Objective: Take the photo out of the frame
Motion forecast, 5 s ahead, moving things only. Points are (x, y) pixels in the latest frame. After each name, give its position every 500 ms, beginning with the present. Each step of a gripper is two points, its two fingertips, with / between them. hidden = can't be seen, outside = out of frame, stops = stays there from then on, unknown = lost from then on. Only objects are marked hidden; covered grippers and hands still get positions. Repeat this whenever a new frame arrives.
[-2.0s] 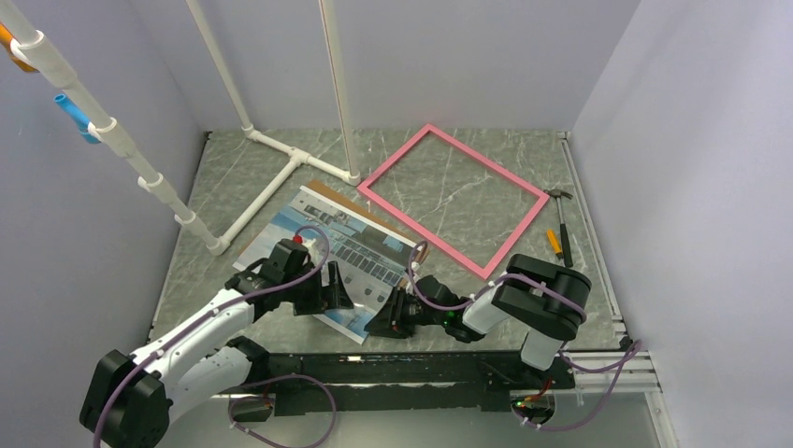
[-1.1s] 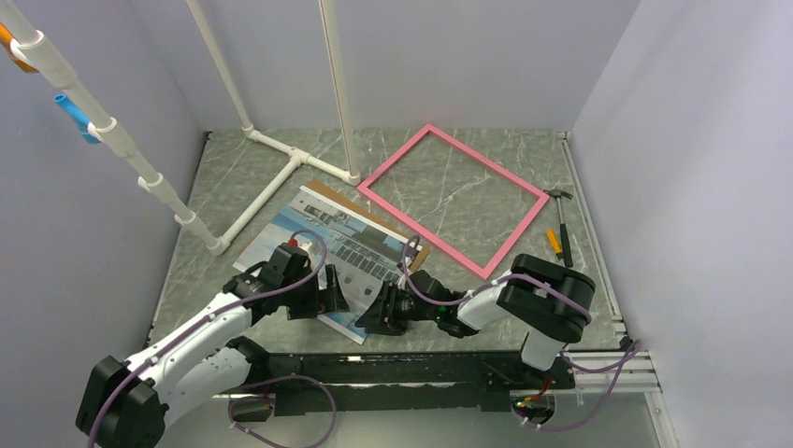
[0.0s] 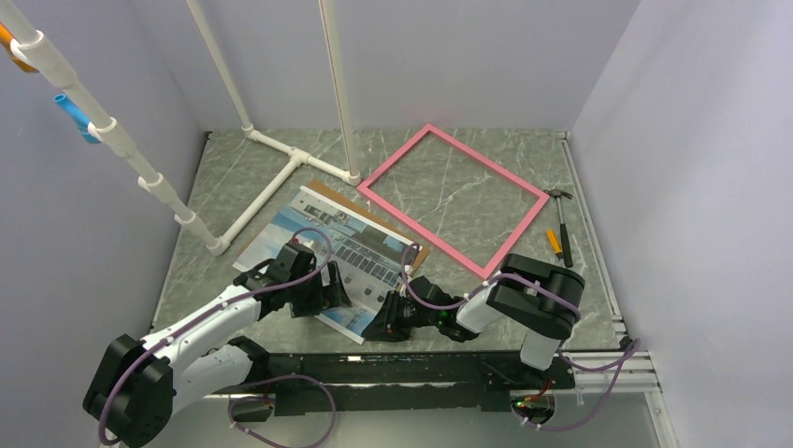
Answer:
photo of a building: (328, 257) (328, 257) (327, 256) (326, 255) (325, 254) (324, 253) (328, 258) (330, 260) (342, 263) (342, 283) (363, 299)
robot's left gripper: (320, 311)/(350, 303) (321, 310)/(350, 303) (322, 310)/(351, 302) (322, 310)/(351, 302) (319, 313)/(348, 305) (318, 313)/(347, 305) (316, 309)/(345, 302) (318, 301)/(348, 293) (318, 298)/(348, 290) (315, 286)/(345, 278) (304, 273)/(335, 265)
robot's right gripper: (361, 335)/(365, 337) (361, 334)/(362, 335) (359, 334)/(361, 335) (357, 332)/(357, 333) (354, 330)/(355, 331) (352, 328)/(354, 329) (361, 331)/(361, 331) (362, 330)/(362, 330) (361, 330)/(361, 330) (365, 331)/(365, 331) (386, 302)/(386, 302)

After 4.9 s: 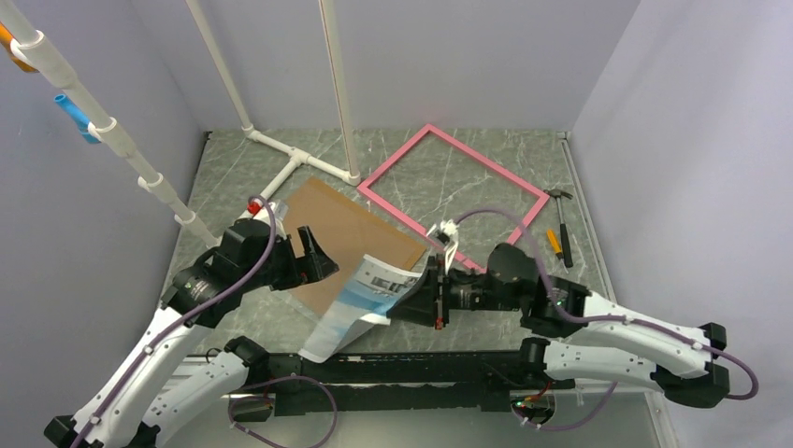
photo of a building: (359, 306) (391, 246) (331, 183) (329, 218) (328, 255) (327, 288) (331, 284) (331, 283) (329, 278) (327, 268) (325, 264)
robot's left gripper: (306, 274)/(337, 266) (279, 260)/(311, 250) (233, 268)/(267, 254) (230, 272)/(264, 258) (240, 276)/(273, 263) (248, 278)/(280, 265) (272, 279)/(303, 268) (282, 278)/(313, 268) (280, 280)/(310, 271) stops
robot's right gripper: (386, 312)/(387, 312) (344, 199)/(344, 198) (295, 143)/(295, 143) (316, 267)/(316, 267) (348, 309)/(349, 309) (359, 345)/(359, 345) (386, 336)/(404, 335) (395, 301)/(405, 310) (401, 299)/(402, 299) (403, 274)/(403, 275) (401, 262)/(410, 268)

